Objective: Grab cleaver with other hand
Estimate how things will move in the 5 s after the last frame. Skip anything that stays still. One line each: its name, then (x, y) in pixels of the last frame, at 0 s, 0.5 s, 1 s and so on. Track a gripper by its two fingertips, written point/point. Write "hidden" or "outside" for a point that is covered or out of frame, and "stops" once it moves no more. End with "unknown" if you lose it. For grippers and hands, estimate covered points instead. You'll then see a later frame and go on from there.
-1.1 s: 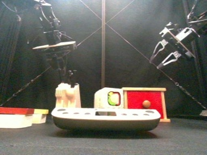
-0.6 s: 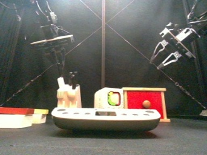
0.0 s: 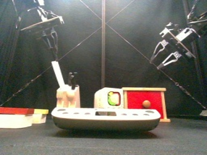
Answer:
toy cleaver with white blade and black handle: (58, 68) (54, 60) (65, 52) (82, 37) (90, 38) (94, 43) (96, 48) (97, 50) (97, 51) (96, 52) (100, 47)
robot's left gripper: (52, 50)/(60, 47) (48, 42)/(54, 38) (55, 36)/(59, 30) (69, 20)/(69, 10) (78, 21)/(77, 13) (81, 26)/(80, 18) (83, 27)/(82, 19) (84, 29)/(82, 21) (84, 30)/(83, 22) (84, 31)/(83, 23) (86, 26)/(85, 18)
robot's right gripper: (152, 57)/(161, 66) (152, 57)/(161, 66) (151, 57)/(161, 65) (150, 54)/(159, 63) (147, 37)/(149, 51) (149, 36)/(147, 50) (138, 21)/(136, 35) (134, 26)/(141, 38) (143, 41)/(153, 46) (144, 33)/(149, 44) (144, 31)/(142, 45)

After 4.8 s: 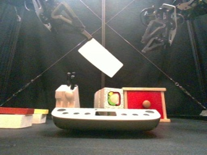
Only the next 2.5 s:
toy cleaver with white blade and black handle: (97, 52) (104, 40) (108, 33) (110, 34) (110, 32) (110, 31)
robot's left gripper: (84, 30)/(83, 23) (89, 19)/(89, 11) (91, 16)/(92, 6) (93, 16)/(93, 8) (93, 14)/(93, 5) (93, 13)/(93, 4)
robot's right gripper: (143, 35)/(144, 49) (146, 26)/(141, 41) (138, 24)/(132, 38) (140, 24)/(132, 39) (134, 26)/(128, 40) (130, 32)/(128, 37)

